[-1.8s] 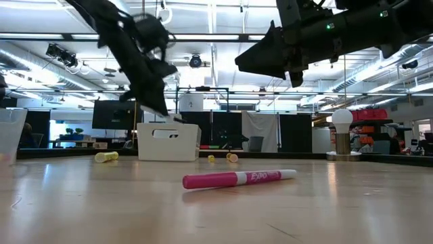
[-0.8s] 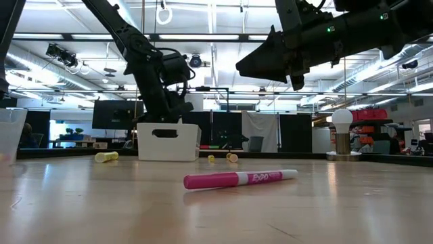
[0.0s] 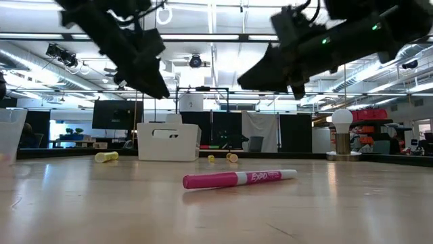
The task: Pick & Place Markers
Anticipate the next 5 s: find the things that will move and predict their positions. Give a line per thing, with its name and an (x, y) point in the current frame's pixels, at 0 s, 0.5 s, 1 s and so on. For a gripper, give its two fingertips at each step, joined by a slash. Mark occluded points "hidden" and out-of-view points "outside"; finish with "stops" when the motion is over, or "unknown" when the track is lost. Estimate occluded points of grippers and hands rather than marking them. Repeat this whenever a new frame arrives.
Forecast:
yellow marker: (211, 159) (211, 159) (214, 158) (213, 158) (215, 137) hidden hidden hidden hidden hidden hidden
orange highlighter: (232, 158) (232, 158) (237, 157) (242, 157) (247, 157) (254, 157) (261, 157) (269, 157) (280, 157) (291, 157) (303, 157)
white plastic bin: (168, 142) (168, 142) (168, 142) (162, 141) (157, 141) stops
robot's left gripper: (162, 97)/(169, 95) (162, 91)/(168, 86) (162, 92)/(168, 87) (162, 91)/(168, 87) (162, 91)/(168, 86) (172, 57)/(176, 48) outside outside outside outside outside
robot's right gripper: (238, 80)/(241, 84) (209, 137)/(218, 136) (210, 156)/(219, 155) (223, 163)/(225, 162) (230, 152)/(231, 152) (234, 76)/(235, 77) outside outside (222, 6)/(221, 12) (222, 27)/(222, 32) (222, 27)/(222, 32)

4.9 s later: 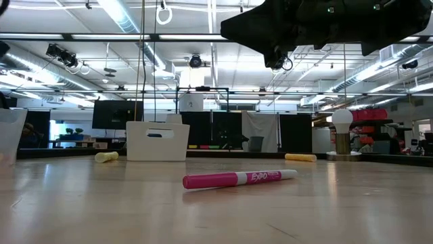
orange highlighter: (300, 157) (313, 157) (324, 157) (328, 157) (328, 157) (329, 157) (326, 157) (316, 153) (323, 107) (352, 47) hidden
robot's left gripper: outside outside outside outside outside (113, 4)/outside (113, 3)/outside (113, 3)/outside (114, 4)/outside (116, 5)/outside (119, 7)/outside
robot's right gripper: (222, 27)/(222, 32) (233, 56)/(234, 59) (282, 103)/(286, 105) (317, 144)/(329, 141) (330, 157)/(342, 152) (331, 157)/(340, 154) (332, 161)/(339, 159) (332, 161)/(335, 160) (320, 128)/(322, 127) outside outside

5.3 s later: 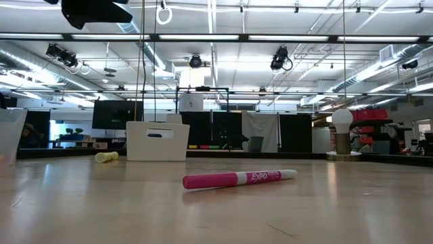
pink Expo marker: (239, 178) (239, 178) (239, 178) (239, 178) (239, 178) (239, 178) (239, 178) (239, 178) (239, 178) (235, 175) (223, 160)
robot's left gripper: (131, 17)/outside (135, 21)/(133, 2) (135, 18)/outside (165, 42)/(169, 26) (186, 98)/(166, 83) (201, 115)/(183, 105) (218, 94)/(211, 81) (260, 120)/(281, 109) (246, 128)/(269, 117) (229, 167)/(254, 168) (210, 181)/(227, 190)
robot's right gripper: outside outside outside outside/(311, 0) outside outside outside outside outside stops

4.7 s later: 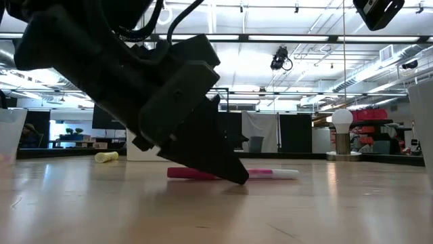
pink Expo marker: (233, 174) (216, 152) (199, 130) (179, 104) (156, 85) (141, 110) hidden hidden hidden hidden hidden
robot's left gripper: (220, 174)/(242, 181) (209, 184)/(220, 191) (209, 188)/(212, 189) (168, 78)/(169, 77) (156, 90)/(159, 89) (143, 113)/(146, 113) (146, 139)/(149, 139) (149, 127)/(161, 126) (140, 71)/(152, 68) (120, 99)/(134, 99) (74, 130)/(100, 139)

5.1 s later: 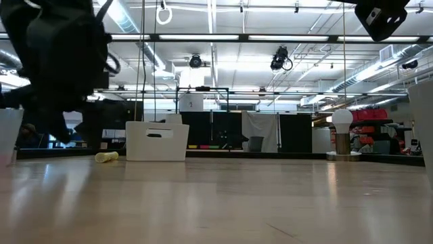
pale yellow highlighter: (106, 157) (106, 157) (106, 157) (106, 157) (105, 157) (92, 152) (96, 111) (143, 43) hidden hidden hidden
robot's left gripper: (69, 140)/(97, 148) (86, 152)/(115, 153) (86, 151)/(116, 151) (92, 150)/(120, 153) (89, 164)/(115, 166) (91, 165)/(99, 166) (66, 114)/(73, 117) (153, 36)/(158, 34) outside outside outside

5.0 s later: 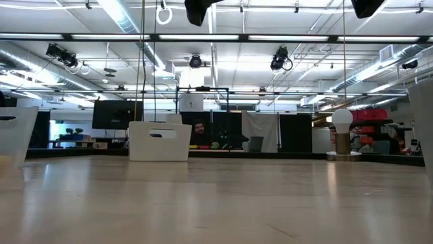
robot's left gripper: outside outside (275, 5)/outside (276, 24)/outside (276, 25)/outside (276, 26)/outside (275, 27)/outside (275, 31)/(296, 2) (275, 33)/(297, 3) (275, 34)/(297, 6) (275, 35)/(297, 8)
robot's right gripper: outside outside outside outside outside outside outside outside (376, 17)/(376, 18) (357, 44)/(357, 44) (347, 52)/(347, 52)

